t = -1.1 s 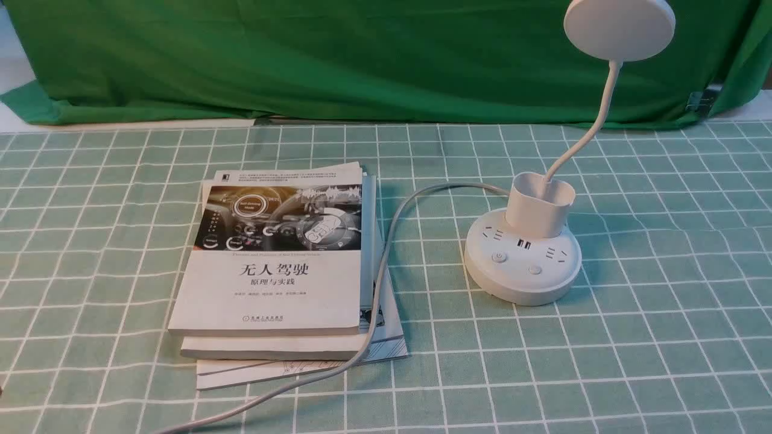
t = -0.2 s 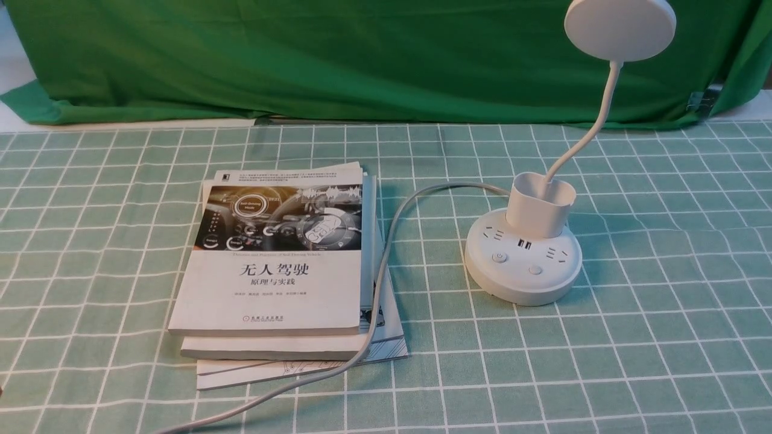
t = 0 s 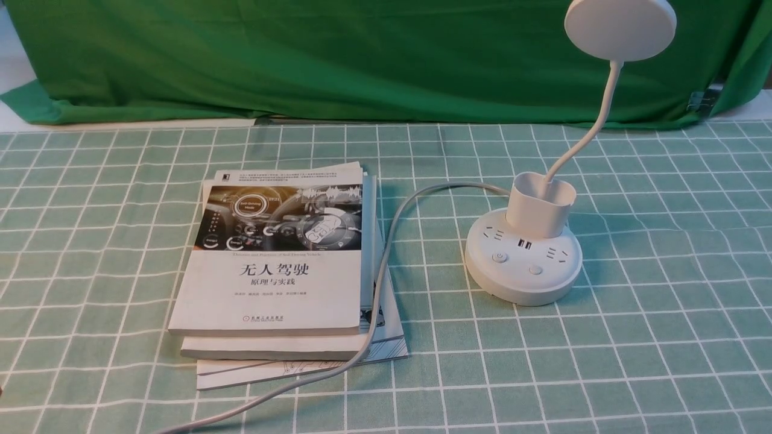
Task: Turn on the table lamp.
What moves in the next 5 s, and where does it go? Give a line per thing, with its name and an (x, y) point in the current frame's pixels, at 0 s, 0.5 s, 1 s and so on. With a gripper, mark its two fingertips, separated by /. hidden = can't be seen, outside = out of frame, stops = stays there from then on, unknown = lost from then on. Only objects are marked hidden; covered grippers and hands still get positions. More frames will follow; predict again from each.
robot's right gripper: outside outside outside outside (623, 253)/(626, 252) (560, 260)/(562, 259) (544, 264)/(546, 263) (539, 267)/(540, 266) (538, 278)/(540, 277) (538, 272)/(539, 271) (648, 266)/(651, 264)

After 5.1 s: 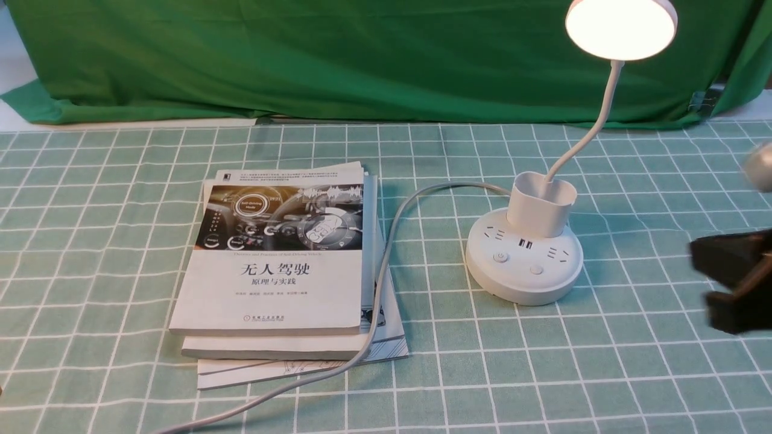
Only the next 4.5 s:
robot's right gripper: (700, 254)/(705, 252) outside outside outside outside stops

